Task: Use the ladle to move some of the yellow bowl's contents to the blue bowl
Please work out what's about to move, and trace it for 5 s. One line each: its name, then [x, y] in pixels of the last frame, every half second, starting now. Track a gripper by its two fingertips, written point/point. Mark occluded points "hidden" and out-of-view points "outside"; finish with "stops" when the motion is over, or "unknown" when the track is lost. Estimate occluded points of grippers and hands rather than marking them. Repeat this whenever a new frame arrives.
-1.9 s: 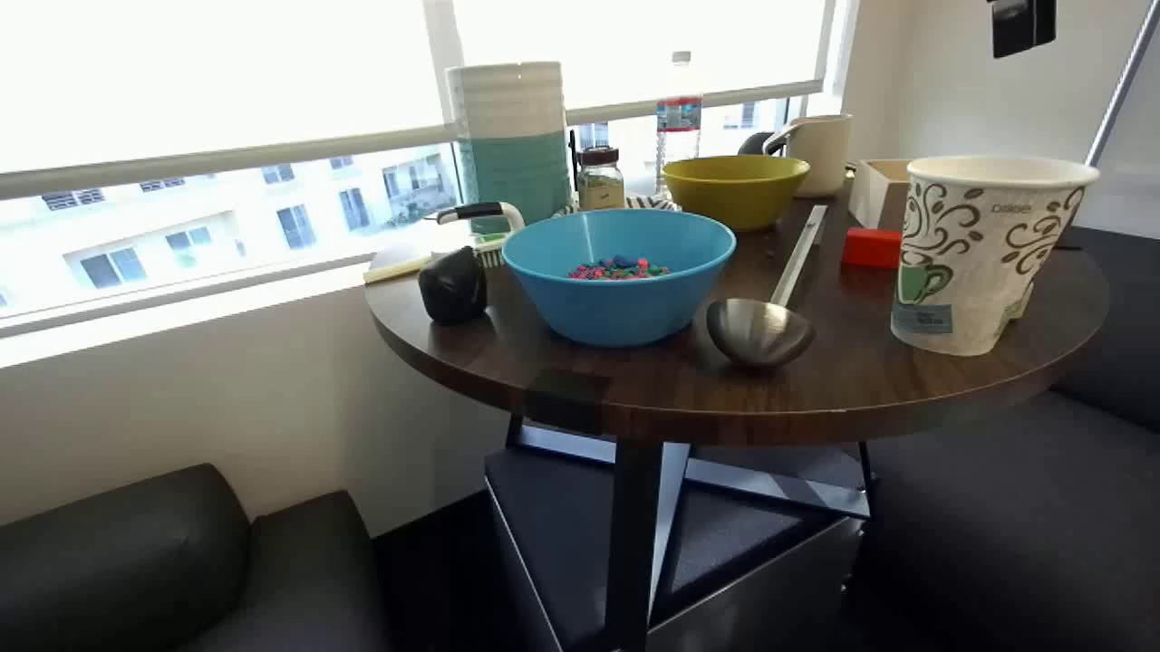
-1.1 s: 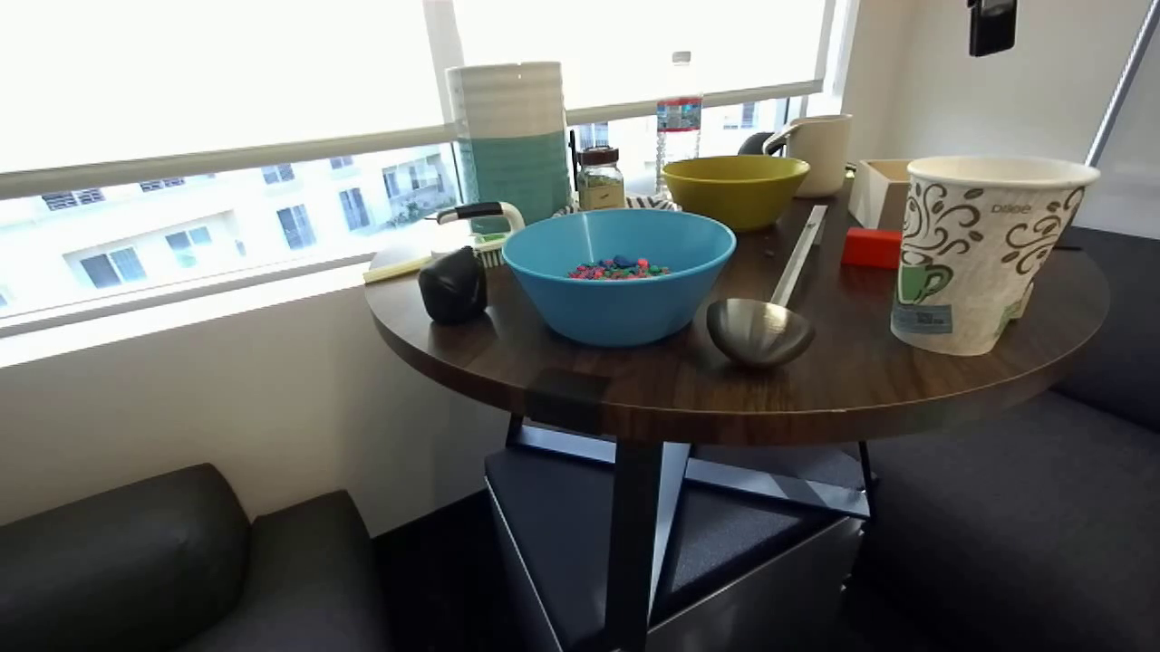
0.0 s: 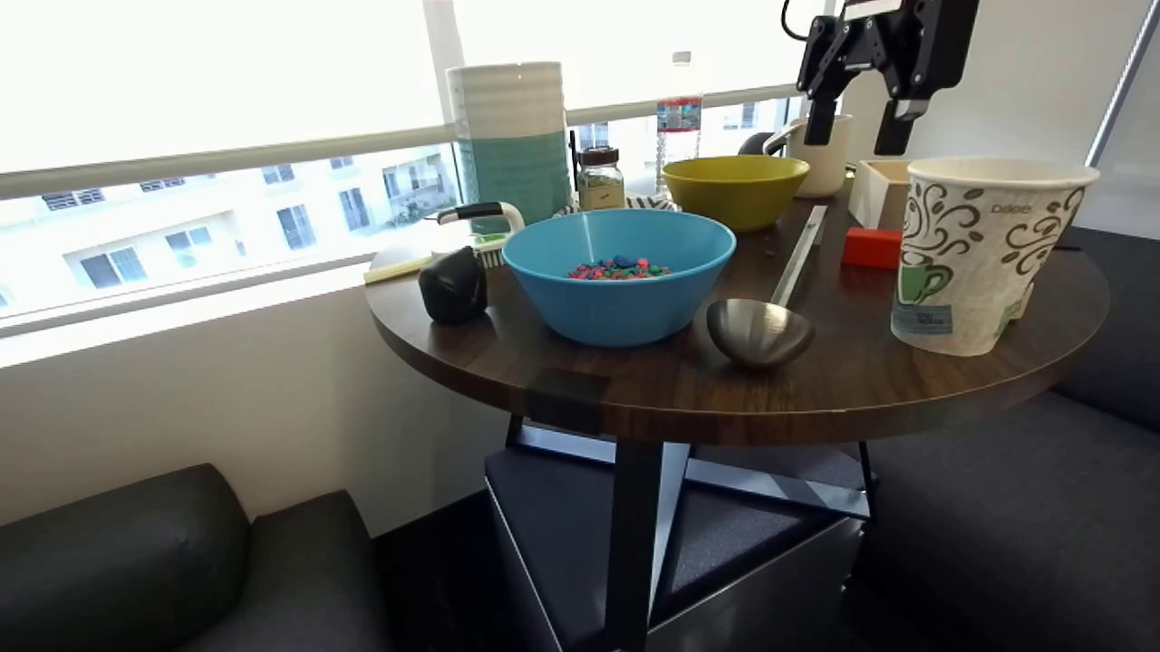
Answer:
metal ladle: [774, 301] [774, 301] [774, 301] [774, 301] [774, 301] [774, 301] [774, 301] [774, 301] [774, 301] [750, 297] [739, 294]
blue bowl: [618, 275] [618, 275] [618, 275] [618, 275] [618, 275] [618, 275] [618, 275] [618, 275] [618, 275] [598, 267] [589, 263]
gripper: [818, 144]/[884, 155] [816, 147]/[885, 157] [811, 162]/[887, 172] [781, 179]/[868, 194] [773, 207]/[869, 221] [770, 227]/[865, 240] [763, 256]/[833, 267] [754, 249]/[838, 263] [765, 257]/[827, 268] [786, 268]/[803, 271] [788, 267]/[802, 270]

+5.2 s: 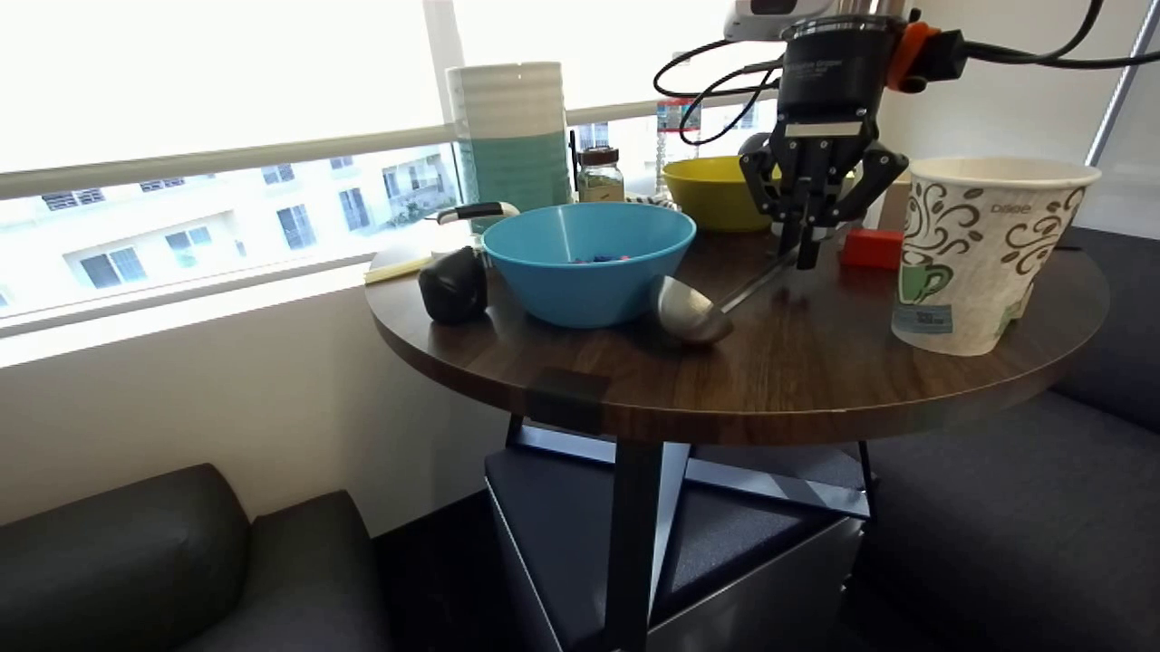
metal ladle: [739, 293] [775, 255] [783, 196] [787, 171] [799, 124] [811, 87] [805, 83] [789, 81] [793, 76] [800, 94] [801, 108]
gripper: [788, 266]/[803, 268] [815, 234]/[831, 236] [827, 176]/[845, 178] [827, 154]/[846, 155] [845, 62]/[864, 62] outside outside [864, 7]/[875, 10] [864, 14]/[871, 20] [859, 43]/[864, 49] [845, 66]/[850, 73]

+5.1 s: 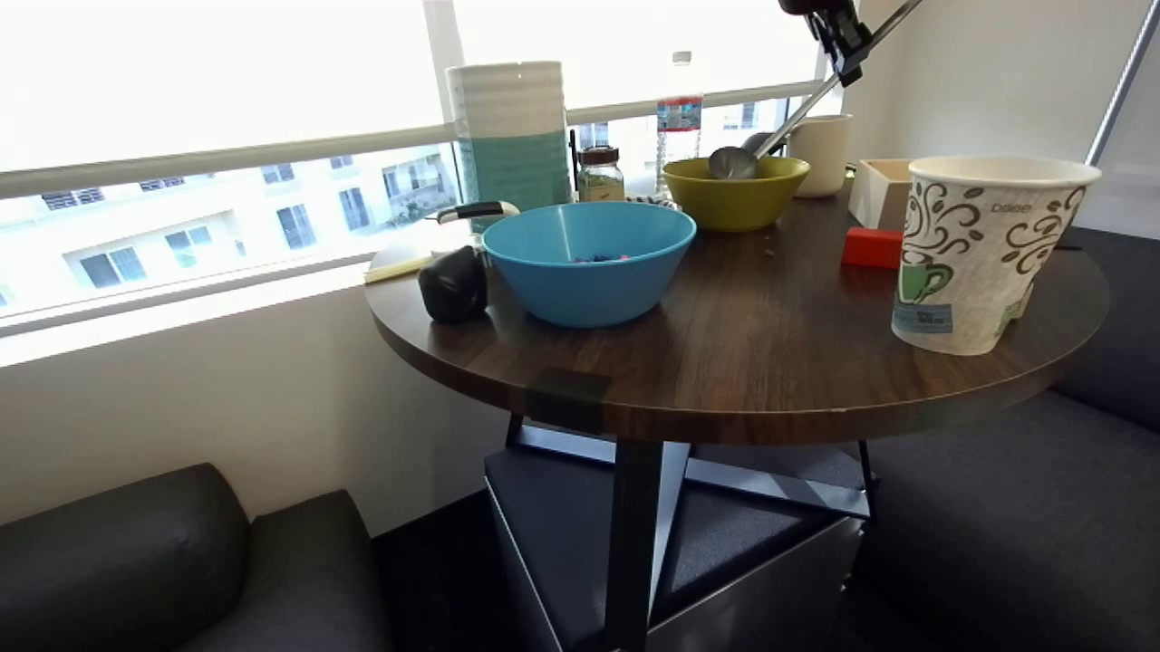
metal ladle: [801, 110] [805, 115] [805, 119] [806, 126] [808, 130] [808, 139] [806, 144] [800, 133] [798, 117] [795, 106] [765, 109]
gripper: [843, 68]/[848, 76] [841, 78]/[847, 85] [839, 82]/[846, 88] [837, 92]/[845, 97] [835, 94]/[843, 99] [843, 106]/[851, 110] [852, 115]/[858, 119] [849, 102]/[854, 105] [849, 95]/[854, 97] [873, 53]/[879, 54] [872, 59]/[879, 61]

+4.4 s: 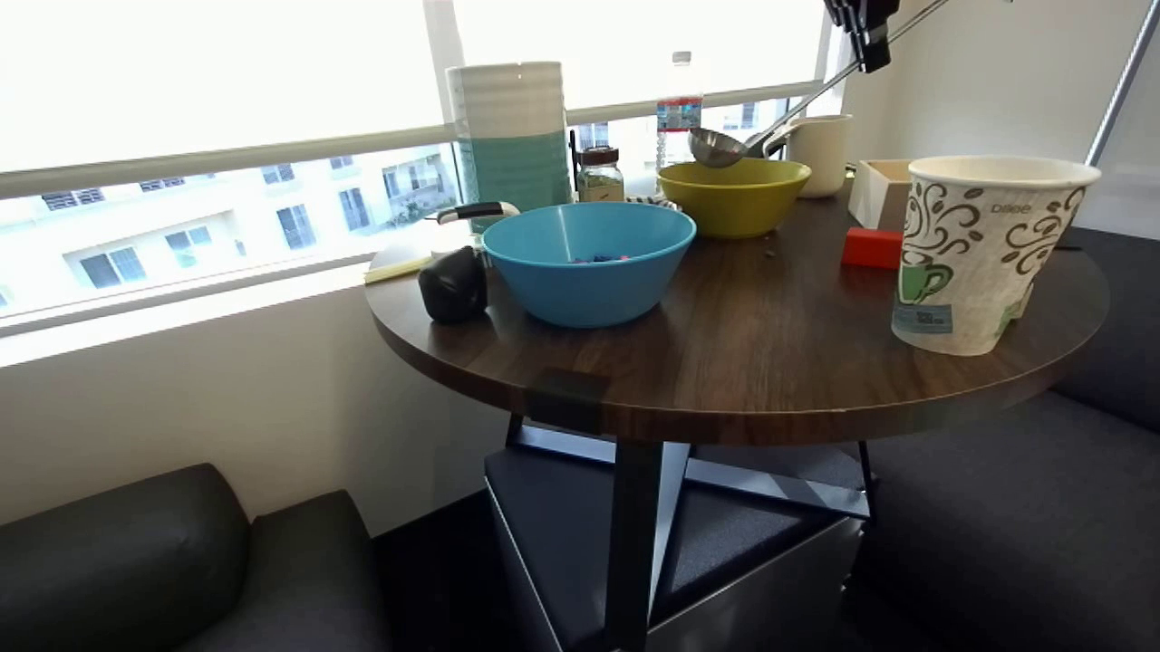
metal ladle: [801, 105] [771, 108] [742, 112] [712, 118] [681, 136] [660, 137] [648, 128] [638, 111] [628, 87] [624, 72] [618, 63]
gripper: [870, 64]/[876, 65] [875, 58]/[881, 59] [833, 59]/[841, 60] [798, 51]/[809, 52] [748, 80]/[759, 83] [728, 78]/[739, 84] [712, 77]/[723, 85] [701, 67]/[711, 77] [693, 47]/[702, 59] stops

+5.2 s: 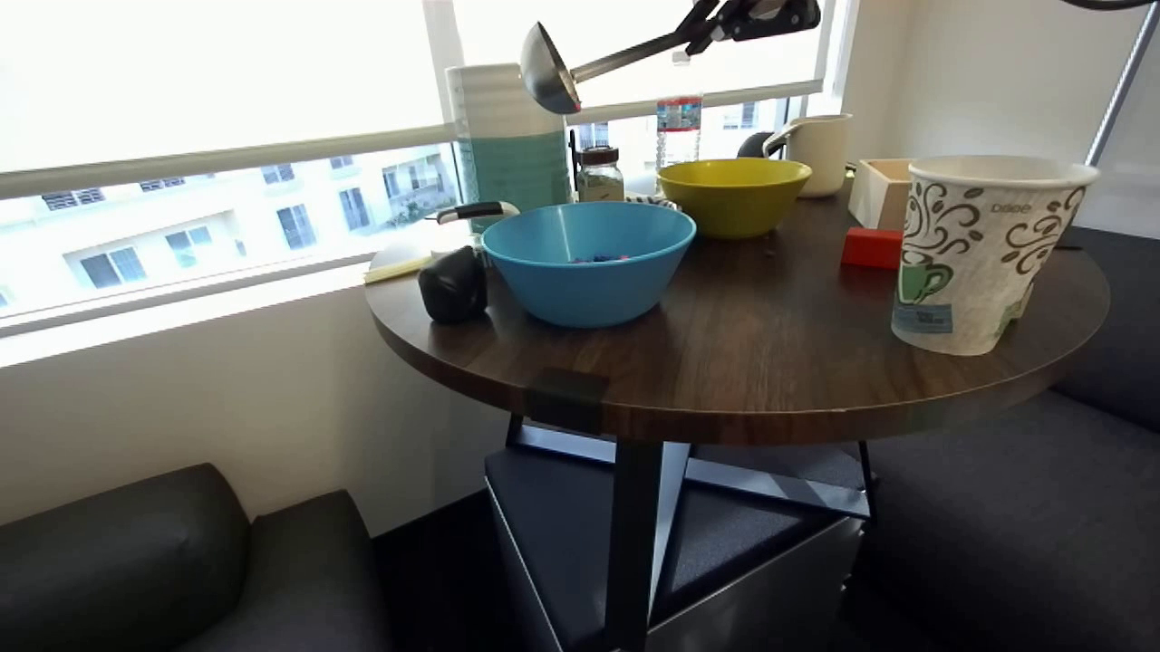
metal ladle: [611, 58] [607, 38] [604, 19] [598, 9] [576, 4] hidden hidden hidden hidden hidden hidden
gripper: [682, 34]/[689, 48] [670, 23]/[677, 38] [668, 6]/[673, 22] [666, 2]/[671, 19] outside outside outside outside outside outside outside

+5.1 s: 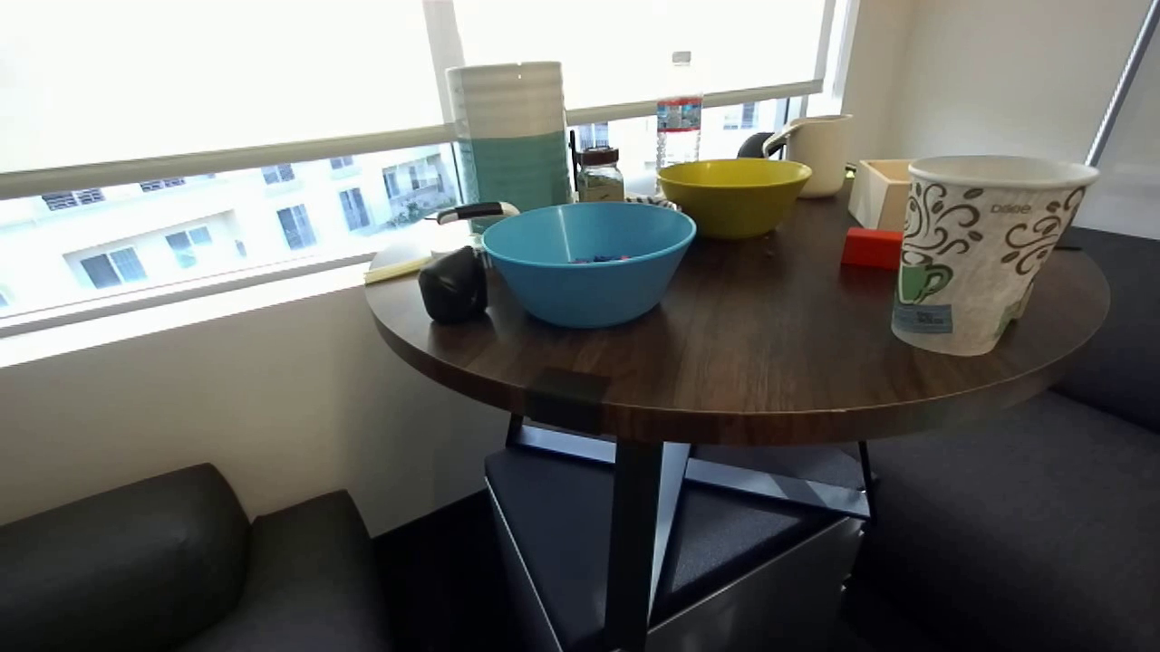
metal ladle: hidden hidden hidden hidden hidden [504, 2] [513, 7] [517, 20] [521, 43] [520, 66] [517, 90]
gripper: outside outside outside outside outside outside outside outside outside outside [524, 38]/[535, 41]

